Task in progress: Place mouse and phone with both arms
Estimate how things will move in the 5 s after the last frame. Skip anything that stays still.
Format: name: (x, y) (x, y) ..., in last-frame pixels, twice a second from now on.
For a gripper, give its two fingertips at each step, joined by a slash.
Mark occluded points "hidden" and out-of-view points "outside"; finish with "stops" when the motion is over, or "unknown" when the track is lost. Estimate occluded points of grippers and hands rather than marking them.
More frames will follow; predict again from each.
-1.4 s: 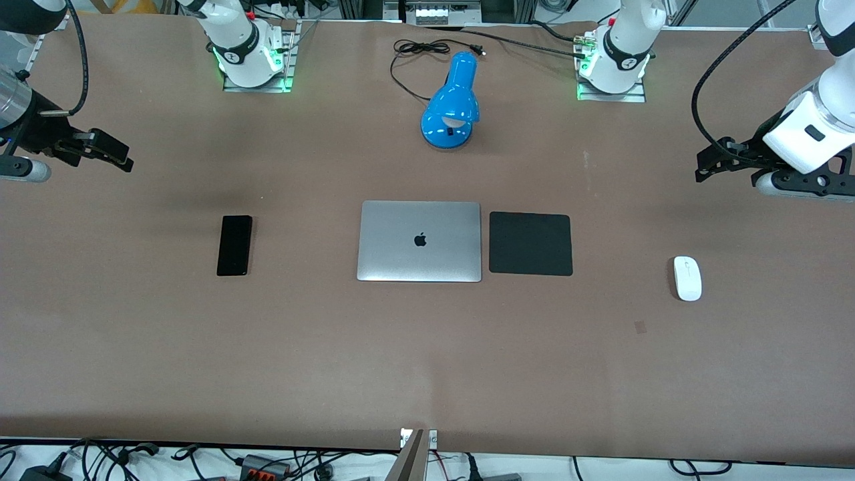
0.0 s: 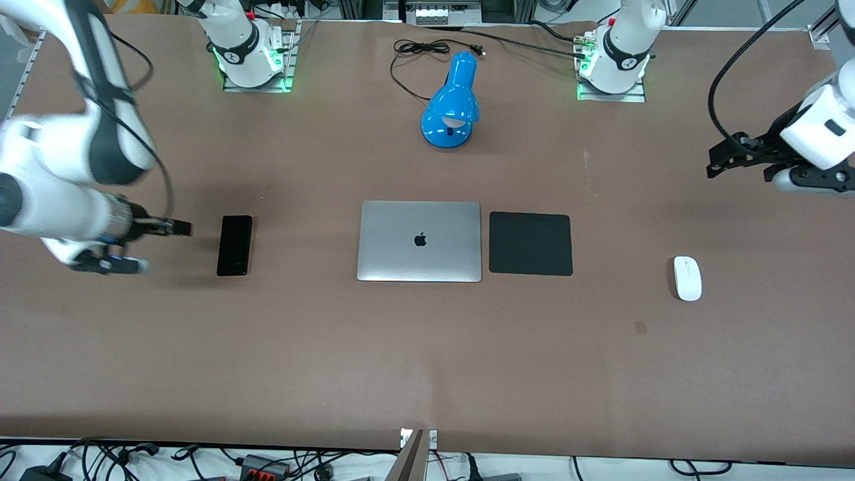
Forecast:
black smartphone: (235, 246) (235, 246) (235, 246) (235, 246) (234, 246) (238, 246) (276, 247) (313, 248) stops
white computer mouse: (687, 278) (687, 278) (687, 278) (687, 278) (687, 278) (687, 278) (687, 279) (687, 279) (638, 265) (584, 248) hidden
robot's left gripper: (709, 174)/(761, 177) (722, 176)/(777, 179) (710, 173)/(763, 176) (702, 206)/(748, 206) (691, 265)/(731, 266) (677, 278)/(713, 281) (671, 276)/(704, 278) (673, 277)/(695, 278) (659, 267)/(683, 268) (582, 246)/(607, 245) (527, 244)/(550, 244)
robot's right gripper: (147, 227)/(187, 230) (203, 231)/(237, 234) (217, 231)/(250, 233) (217, 231)/(250, 234) (220, 231)/(252, 233) (224, 232)/(251, 234) (275, 234)/(303, 233) (303, 234)/(330, 235) (302, 237)/(333, 239) (231, 240)/(270, 248) (125, 202)/(167, 210)

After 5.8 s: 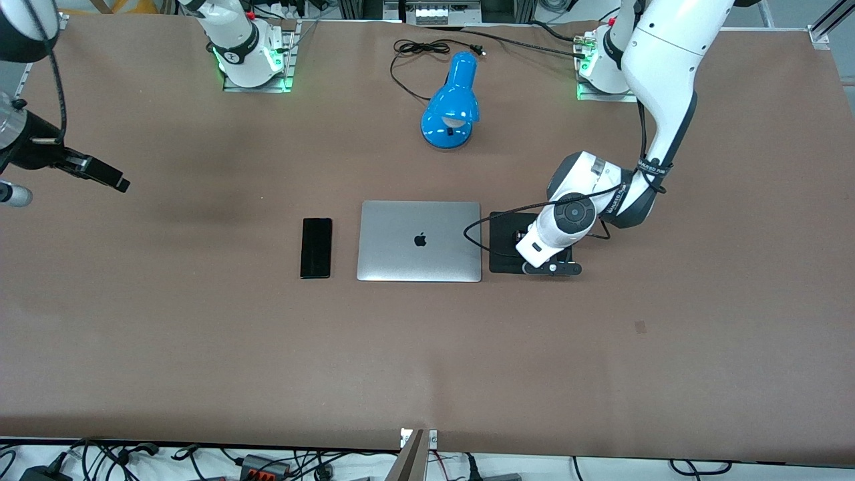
robot's left gripper: (523, 242)/(554, 242) (547, 246)/(584, 246) (590, 275)/(635, 273) (631, 245)/(682, 240) (663, 229)/(713, 232) (669, 210)/(719, 216) (691, 231)/(743, 233) (676, 214)/(726, 211) (675, 187)/(725, 186) (686, 183)/(738, 184) (692, 185)/(744, 187)
robot's right gripper: (84, 174)/(125, 187) (76, 169)/(119, 180) (68, 162)/(116, 166) (63, 170)/(112, 173) stops

